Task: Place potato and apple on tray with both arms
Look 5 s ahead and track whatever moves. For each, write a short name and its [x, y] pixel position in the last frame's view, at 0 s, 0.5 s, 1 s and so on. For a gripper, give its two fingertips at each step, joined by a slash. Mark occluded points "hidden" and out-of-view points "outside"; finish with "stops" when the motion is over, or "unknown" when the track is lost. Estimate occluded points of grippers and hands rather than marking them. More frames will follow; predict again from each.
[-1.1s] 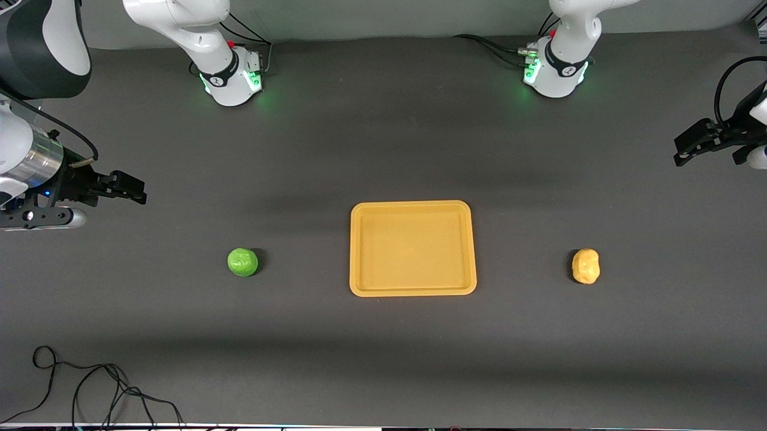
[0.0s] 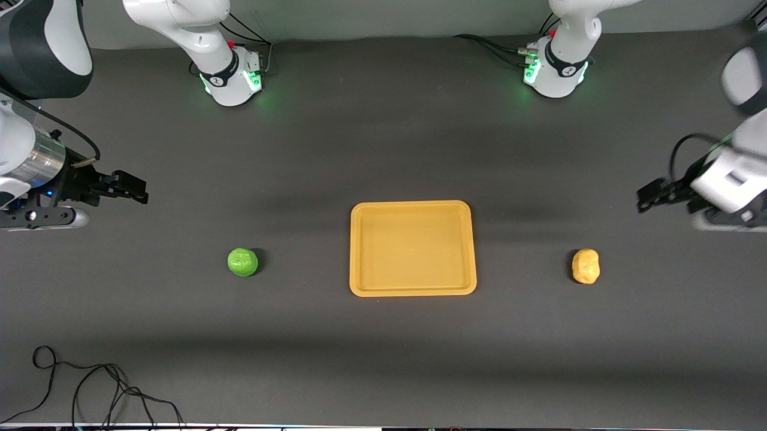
green apple: [243, 261] [243, 261] [243, 261] [245, 261] [247, 262] [247, 262] [245, 262] [231, 251] [229, 239] [248, 233] [299, 229]
yellow potato: [586, 266] [586, 266] [586, 266] [585, 266] [583, 266] [579, 263] [570, 258] [517, 245] hidden hidden hidden
robot's left gripper: [641, 210]/[687, 210] [602, 250]/[641, 252] [581, 269]/[616, 271] [568, 273]/[601, 274] [570, 273]/[595, 274] [571, 274]/[592, 274] [566, 267]/[589, 266] [508, 260]/[530, 253] [446, 257]/[464, 248] [443, 259]/[462, 251] [444, 263]/[474, 248]
robot's right gripper: [102, 202]/[146, 199] [146, 228]/[187, 223] [193, 257]/[229, 251] [226, 260]/[257, 256] [229, 259]/[260, 255] [234, 260]/[257, 258] [232, 261]/[255, 259] [219, 251]/[243, 249] [209, 235]/[236, 231] [232, 231]/[258, 226] [282, 226]/[307, 224]

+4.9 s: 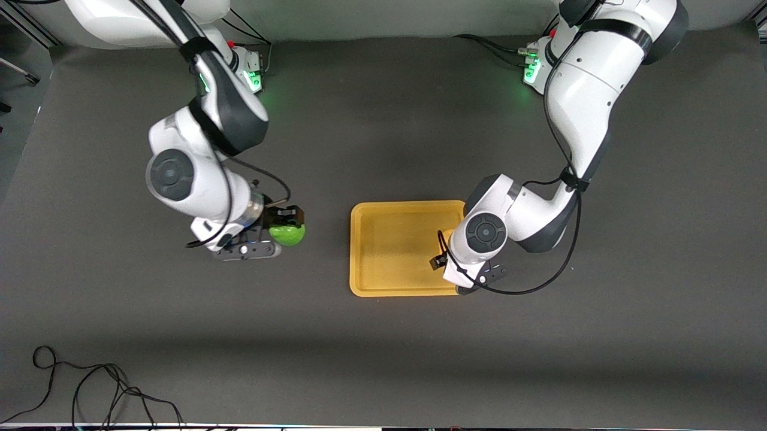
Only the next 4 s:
green apple: [286, 229] [358, 233] [397, 241] stops
robot's left gripper: [441, 263]/[470, 248] [510, 263]/[547, 252] [616, 234]/[659, 231] [669, 198]/[719, 197] [666, 190]/[716, 190] [661, 187]/[711, 187] [661, 187]/[710, 187] [656, 187]/[706, 188] [651, 187]/[701, 188]
robot's right gripper: [272, 226]/[298, 224] [347, 227]/[372, 230] [390, 237]/[411, 242] [388, 239]/[409, 244] [383, 239]/[405, 244] [370, 229]/[402, 238] [276, 225]/[316, 225] [144, 215]/[188, 214] [100, 191]/[145, 190]

